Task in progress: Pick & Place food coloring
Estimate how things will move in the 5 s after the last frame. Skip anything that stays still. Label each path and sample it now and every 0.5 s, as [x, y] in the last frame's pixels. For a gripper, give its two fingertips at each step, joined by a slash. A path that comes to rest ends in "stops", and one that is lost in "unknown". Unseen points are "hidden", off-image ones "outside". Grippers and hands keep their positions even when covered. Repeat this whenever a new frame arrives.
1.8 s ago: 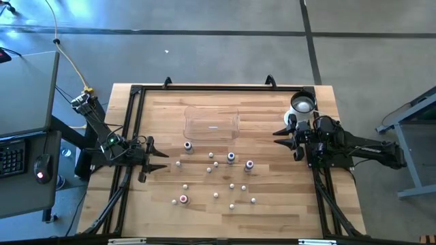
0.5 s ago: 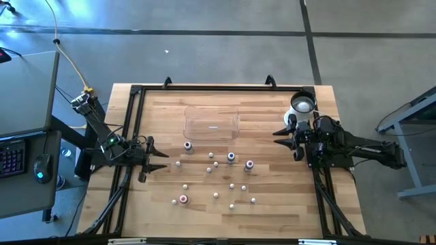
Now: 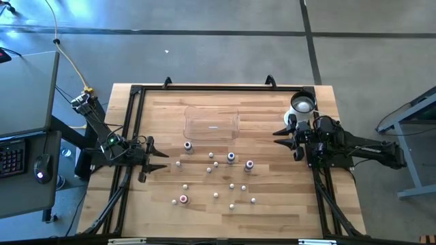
robot's left gripper: [169, 159]/[168, 167] [169, 159]/[168, 166] [169, 159]/[168, 166] [168, 157]/[167, 165] [161, 142]/[160, 150] [160, 139]/[160, 148] [161, 141]/[161, 150] [162, 142]/[162, 151] [163, 138]/[163, 145] [165, 135]/[168, 142] [175, 136]/[178, 143]

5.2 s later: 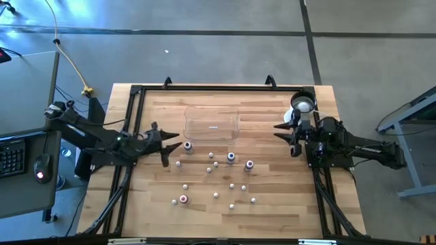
black food coloring bottle: [188, 147] [188, 147] [189, 147] [189, 147] [189, 146] [195, 140] [197, 123] [196, 120] [194, 117] [196, 117] [201, 115]
robot's left gripper: [181, 136]/[183, 143] [183, 139]/[186, 146] [186, 141]/[189, 147] [187, 141]/[191, 147] [188, 142]/[190, 145] [195, 136]/[196, 140] [195, 114]/[197, 117] [194, 112]/[197, 114] [194, 110]/[198, 113] [197, 110]/[200, 113] [199, 111]/[203, 114]

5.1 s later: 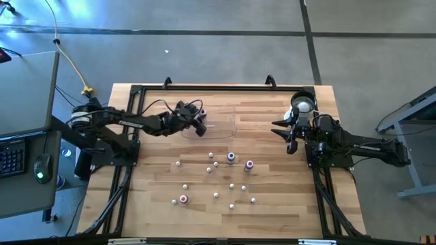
black food coloring bottle: [202, 115] [221, 116] [227, 115] stops
robot's left gripper: [203, 111]/[206, 115] [221, 111]/[224, 115] [225, 110]/[228, 114] [225, 110]/[228, 113] [224, 108]/[229, 115] [218, 101]/[223, 110] [208, 97]/[212, 107] stops
robot's right gripper: [271, 129]/[272, 123] [271, 129]/[272, 123] [271, 129]/[272, 123] [271, 129]/[272, 123] [271, 129]/[272, 123] [269, 135]/[269, 129] [253, 160]/[251, 154] [245, 169]/[244, 163] [245, 167]/[244, 161] [243, 165]/[243, 161] [244, 170]/[243, 161]

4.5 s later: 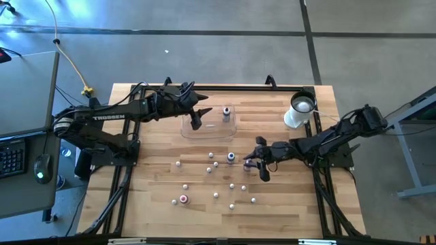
purple food coloring bottle: [247, 165] [243, 169] [241, 171] [241, 172] [241, 173] [241, 173] [238, 166] [229, 148] [231, 114] [230, 119] [228, 120]
blue food coloring bottle: [231, 158] [231, 158] [231, 158] [231, 158] [231, 158] [231, 158] [231, 157] [230, 157] [233, 147] stops
robot's right gripper: [243, 165]/[243, 161] [244, 170]/[243, 161] [242, 173]/[240, 164] [243, 174]/[241, 165] [241, 178]/[239, 169] [240, 177]/[238, 169] [237, 177]/[236, 172] [225, 146]/[225, 140] [225, 118]/[225, 112] stops

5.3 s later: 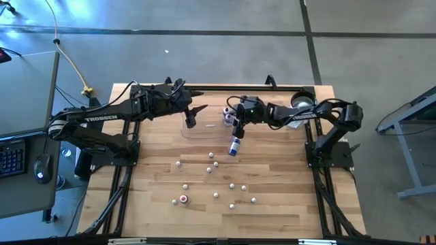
purple food coloring bottle: [229, 120] [214, 127] [214, 127] [214, 127] [214, 128] [215, 127] [215, 127] [215, 126] [215, 123] stops
robot's left gripper: [204, 93]/[207, 104] [202, 96]/[206, 106] [205, 113]/[206, 120] [204, 120]/[205, 125] [207, 124]/[207, 130] [207, 125]/[207, 130] [207, 124]/[208, 130] [207, 125]/[208, 131] [205, 125]/[206, 131] [206, 125]/[207, 127] [206, 123]/[206, 124]
robot's right gripper: [225, 119]/[227, 114] [222, 119]/[224, 111] [232, 112]/[234, 103] [240, 123]/[242, 116] stops

